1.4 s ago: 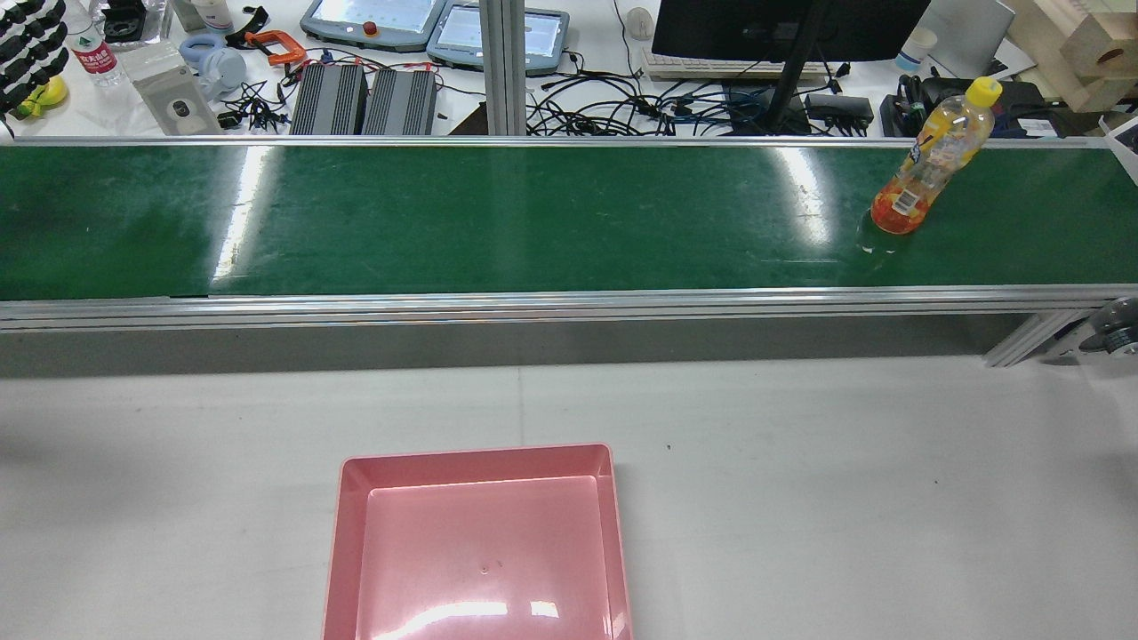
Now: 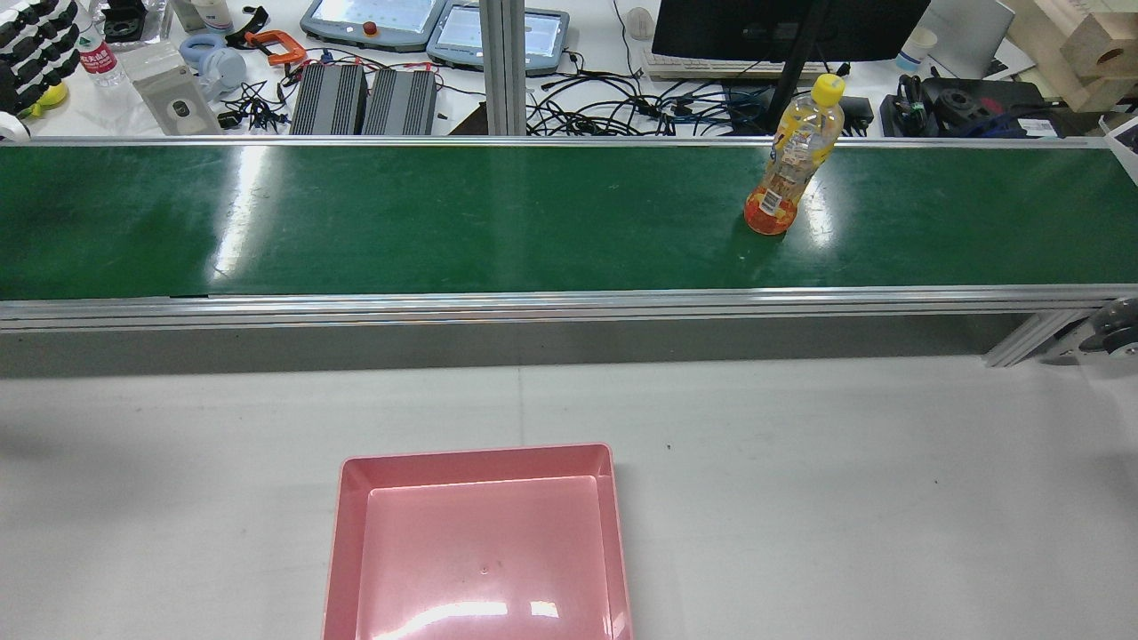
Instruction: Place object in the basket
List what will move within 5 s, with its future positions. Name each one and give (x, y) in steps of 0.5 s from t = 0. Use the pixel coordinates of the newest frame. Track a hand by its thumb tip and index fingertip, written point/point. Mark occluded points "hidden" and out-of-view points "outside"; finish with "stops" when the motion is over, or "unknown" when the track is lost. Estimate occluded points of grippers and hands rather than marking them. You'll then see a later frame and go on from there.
orange drink bottle with yellow cap: (795, 158) (743, 158) (692, 158) (644, 158) (588, 157) (533, 156) (480, 156) (429, 155) (369, 155) (316, 154) (286, 147)
black and white five-fingered robot hand: (25, 137)/(69, 2) (50, 124)/(89, 0) (110, 140)/(133, 7) (121, 133)/(137, 0) (153, 154)/(154, 15) (180, 169)/(171, 27) (222, 174)/(226, 28) (265, 174)/(283, 37) (280, 171)/(305, 34) (291, 172)/(320, 35) (295, 162)/(322, 49)

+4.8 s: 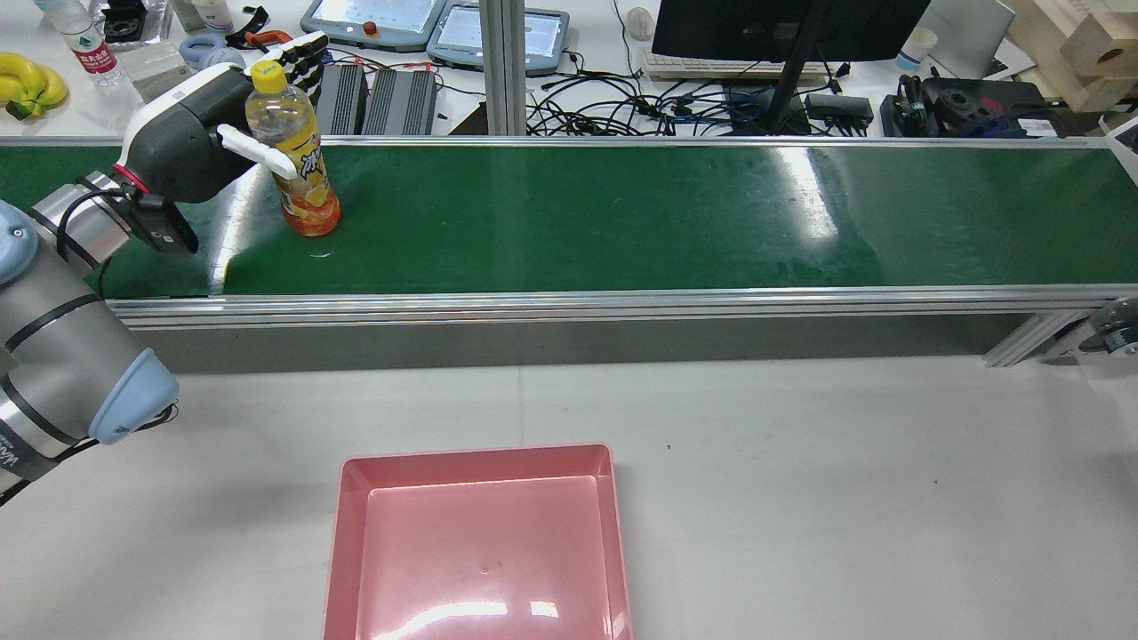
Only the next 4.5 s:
orange drink bottle with yellow cap: (292, 153) (281, 141) (271, 129) (291, 140) (360, 258) (429, 391) (462, 453) (469, 462) (480, 532) (403, 524)
black and white five-fingered robot hand: (293, 174)/(324, 37) (297, 151)/(320, 60) (301, 127)/(316, 83) (327, 132)/(344, 104) (395, 260)/(416, 228) (462, 405)/(485, 366) (500, 478)/(525, 432) (503, 496)/(569, 416) (496, 532)/(594, 345) (461, 536)/(585, 328)

